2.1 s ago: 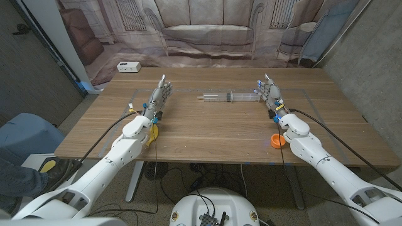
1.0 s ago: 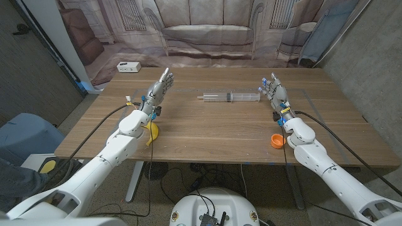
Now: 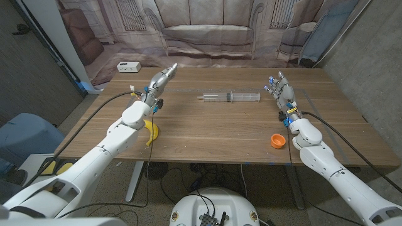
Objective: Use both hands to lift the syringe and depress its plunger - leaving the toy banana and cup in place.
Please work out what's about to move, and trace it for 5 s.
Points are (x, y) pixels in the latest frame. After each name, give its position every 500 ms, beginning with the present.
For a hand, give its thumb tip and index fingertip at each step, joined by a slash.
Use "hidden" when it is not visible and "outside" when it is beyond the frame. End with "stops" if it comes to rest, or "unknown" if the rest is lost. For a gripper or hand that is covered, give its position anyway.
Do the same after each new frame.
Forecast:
left robot hand: (177, 63)/(174, 67) (179, 63)/(175, 64) (181, 63)/(177, 62) (191, 64)/(185, 61) (199, 67)/(193, 61) (204, 70)/(199, 61) (207, 74)/(202, 62) (209, 77)/(205, 63) (209, 78)/(204, 64) (211, 80)/(210, 67) (212, 83)/(212, 69)
right robot hand: (280, 72)/(271, 78) (280, 70)/(271, 76) (281, 69)/(272, 74) (284, 70)/(274, 75) (286, 71)/(276, 76) (287, 71)/(277, 76) (289, 72)/(278, 77) (289, 72)/(279, 77) (290, 73)/(280, 78) stops

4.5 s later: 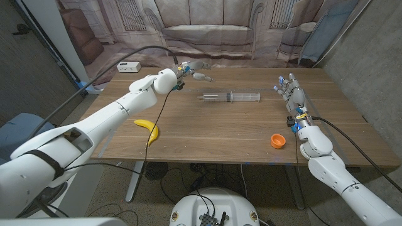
left robot hand: (211, 80)/(210, 67) (212, 83)/(212, 69) (213, 86)/(214, 72) (214, 89)/(216, 75) (214, 89)/(219, 79) (215, 92)/(220, 82) (215, 95)/(221, 86) (216, 97)/(221, 88) (217, 99)/(221, 90) (218, 101)/(221, 91) (219, 103)/(222, 92)

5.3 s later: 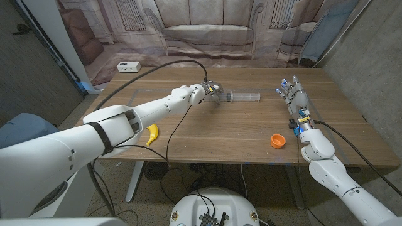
large clear syringe: (230, 97) (231, 97) (231, 98) (231, 99) (231, 100) (229, 99) (228, 98) (228, 94) (227, 89) (226, 85) (224, 77)
left robot hand: (219, 103)/(222, 92) (219, 102)/(222, 92) (219, 103)/(222, 93) (218, 103)/(223, 94) (218, 104)/(223, 95) (216, 103)/(221, 94) (215, 102)/(220, 93) (214, 98)/(220, 89) (213, 95)/(219, 85) (211, 92)/(216, 80) (209, 87)/(213, 74)
right robot hand: (295, 77)/(283, 80) (294, 77)/(283, 81) (295, 77)/(283, 81) (295, 76)/(284, 81) (296, 76)/(285, 80) (297, 75)/(286, 79) (299, 75)/(287, 78) (300, 74)/(288, 77) (300, 72)/(289, 75) (298, 68)/(288, 70) (294, 61)/(285, 62)

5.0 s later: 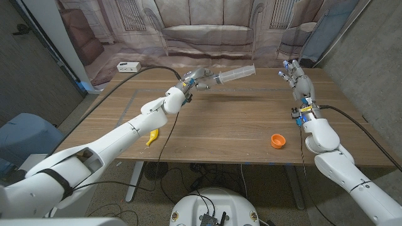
large clear syringe: (224, 77) (223, 73) (224, 70) (223, 68) (223, 68) stops
left robot hand: (209, 87)/(213, 74) (209, 85)/(211, 71) (209, 83)/(211, 69) (210, 83)/(211, 68) stops
right robot hand: (294, 61)/(285, 62) (290, 56)/(284, 55) (283, 55)/(281, 50) (275, 54)/(277, 46) (268, 53)/(270, 44) (262, 53)/(263, 43) (256, 54)/(259, 42) (253, 55)/(255, 42) (251, 55)/(253, 43) stops

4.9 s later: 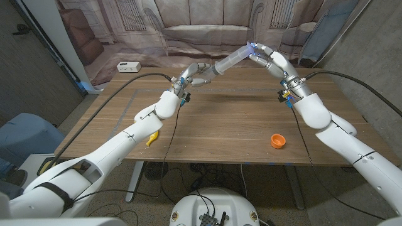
right robot hand: (249, 56)/(251, 43) (247, 56)/(249, 43) (246, 57)/(248, 44) (246, 57)/(247, 45) (245, 58)/(247, 47) (245, 59)/(246, 48) (244, 60)/(245, 49) (243, 61)/(245, 50) (243, 62)/(245, 52) stops

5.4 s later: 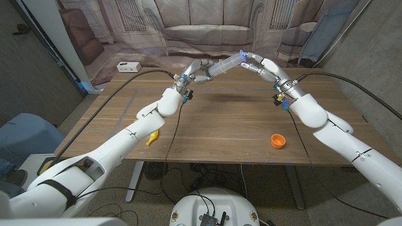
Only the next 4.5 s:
right robot hand: (241, 64)/(243, 54) (240, 65)/(242, 55) (239, 66)/(240, 56) (238, 67)/(239, 57) (237, 69)/(238, 58) (236, 70)/(237, 60) (234, 71)/(236, 61) (233, 73)/(234, 62) (232, 74)/(233, 64) (231, 75)/(231, 66)

